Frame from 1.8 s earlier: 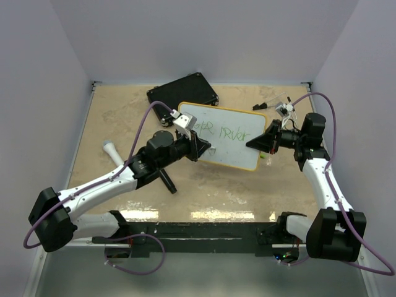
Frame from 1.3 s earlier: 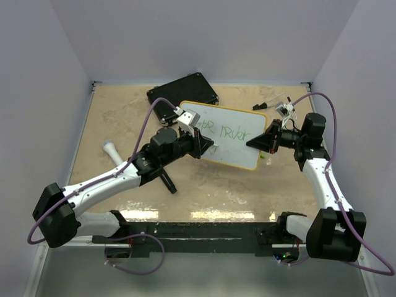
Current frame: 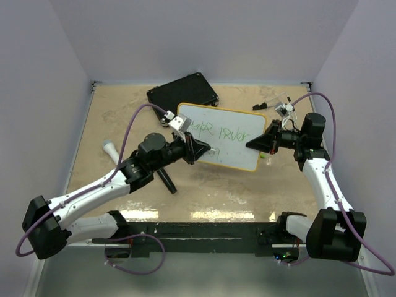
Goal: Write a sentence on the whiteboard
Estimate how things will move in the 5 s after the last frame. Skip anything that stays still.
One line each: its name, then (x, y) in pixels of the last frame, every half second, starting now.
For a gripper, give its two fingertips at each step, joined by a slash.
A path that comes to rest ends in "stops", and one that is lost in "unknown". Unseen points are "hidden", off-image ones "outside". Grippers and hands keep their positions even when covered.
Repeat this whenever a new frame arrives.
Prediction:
white marker pen: (204, 148) (200, 149) (207, 145) (214, 144) (216, 142) (218, 143) (217, 147) (216, 151) (216, 151) (217, 149) (213, 147)
robot's left gripper: (208, 145)/(210, 146) (203, 146)/(205, 147) (208, 143)/(209, 143) (218, 142)/(220, 143) (221, 140)/(222, 141) (221, 140)/(223, 141) (221, 143)/(223, 144) (219, 151)/(221, 152) (219, 150)/(221, 151) (220, 146)/(221, 147) (216, 142)/(218, 143)

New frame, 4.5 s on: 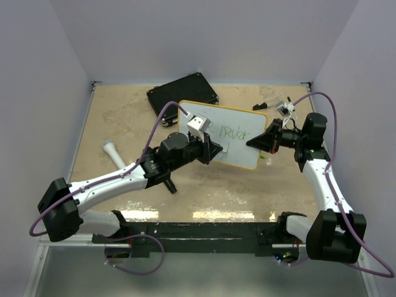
white marker pen: (217, 148) (213, 147) (212, 149) (213, 153) (214, 152) (215, 150) (215, 150) (217, 152) (217, 150) (212, 147) (208, 150)
robot's left gripper: (220, 146)/(221, 147) (216, 142)/(218, 143) (215, 147)/(217, 147) (217, 151)/(218, 152) (218, 151)/(220, 152) (219, 148)/(221, 149) (220, 148)/(221, 149) (222, 151)/(224, 152) (222, 150)/(223, 151) (214, 144)/(215, 145) (211, 148)/(213, 149)

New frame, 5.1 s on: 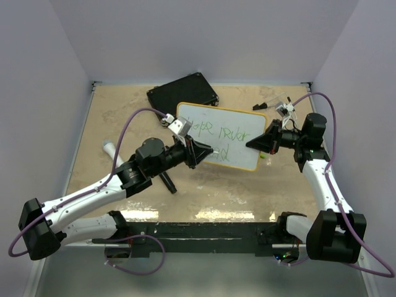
white marker pen: (207, 150) (217, 153) (220, 151) (223, 148) (224, 147) (222, 148) (220, 150) (223, 154) (226, 153) (228, 149) (228, 148)
robot's left gripper: (211, 148)/(212, 149) (221, 151)/(222, 152) (223, 149)/(225, 150) (227, 146)/(229, 147) (228, 144)/(230, 145) (226, 144)/(227, 145) (224, 148)/(225, 150) (227, 153)/(228, 154) (231, 152)/(232, 153) (232, 145)/(234, 147) (232, 146)/(234, 147)

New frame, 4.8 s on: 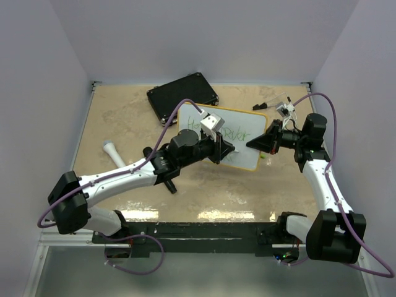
white marker pen: (228, 148) (228, 149) (228, 153) (228, 154) (228, 152) (231, 149) (234, 148) (237, 149) (236, 148) (234, 148) (234, 152)
robot's left gripper: (233, 146)/(234, 147) (232, 147)/(233, 149) (231, 152)/(233, 153) (232, 154)/(233, 155) (232, 150)/(233, 151) (236, 146)/(237, 147) (238, 147)/(240, 148) (241, 146)/(243, 148) (241, 146)/(243, 147) (237, 146)/(238, 147) (237, 149)/(239, 150)

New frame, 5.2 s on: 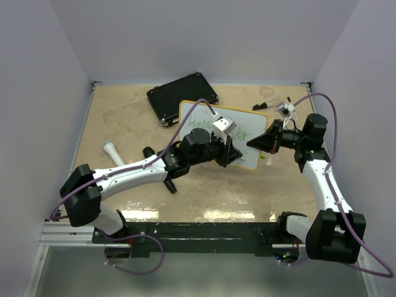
yellow-framed whiteboard: (222, 134) (221, 135) (221, 136) (229, 129) (248, 112) (273, 94) (288, 94) (291, 104) (291, 107) stops
white marker pen: (236, 154) (231, 153) (226, 152) (198, 141) (159, 130) (158, 140) stops
robot's left gripper: (240, 152)/(241, 153) (238, 153)/(240, 154) (236, 152)/(237, 154) (195, 127)/(196, 129) (162, 126)/(164, 127) (161, 137)/(163, 139) stops
robot's right gripper: (247, 142)/(247, 142) (247, 142)/(247, 142) (247, 143)/(247, 142) (248, 141)/(248, 141) (266, 123)/(267, 123) (288, 105)/(288, 105) (297, 114)/(297, 114) (297, 118)/(299, 118) (295, 123)/(300, 124) (294, 127)/(303, 130) (292, 129)/(308, 133)

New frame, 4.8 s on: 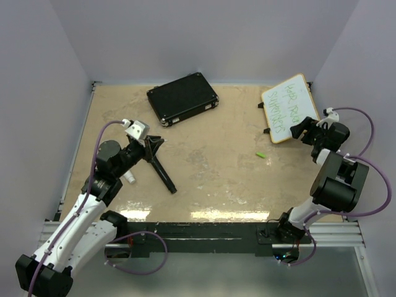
white marker pen: (158, 141) (159, 142) (162, 143) (162, 150) (162, 152) (165, 152) (185, 157) (210, 153) (217, 153) (217, 156) (217, 157)
green marker cap: (260, 155) (260, 155) (260, 155) hidden hidden hidden hidden (238, 163) (234, 163) stops
robot's left gripper: (161, 138)/(163, 139) (163, 139)/(164, 140) (165, 139)/(166, 141) (165, 149)/(166, 150) (166, 148)/(168, 149) (167, 148)/(169, 149) (184, 153)/(185, 154) (215, 152)/(216, 153) (222, 152)/(223, 153) stops
robot's right gripper: (292, 128)/(305, 132) (297, 130)/(317, 132) (290, 157)/(308, 146) (254, 156)/(261, 143) (257, 154)/(263, 144) (258, 158)/(262, 151) (260, 156)/(260, 155) (246, 162)/(246, 161) (231, 164)/(231, 163) stops

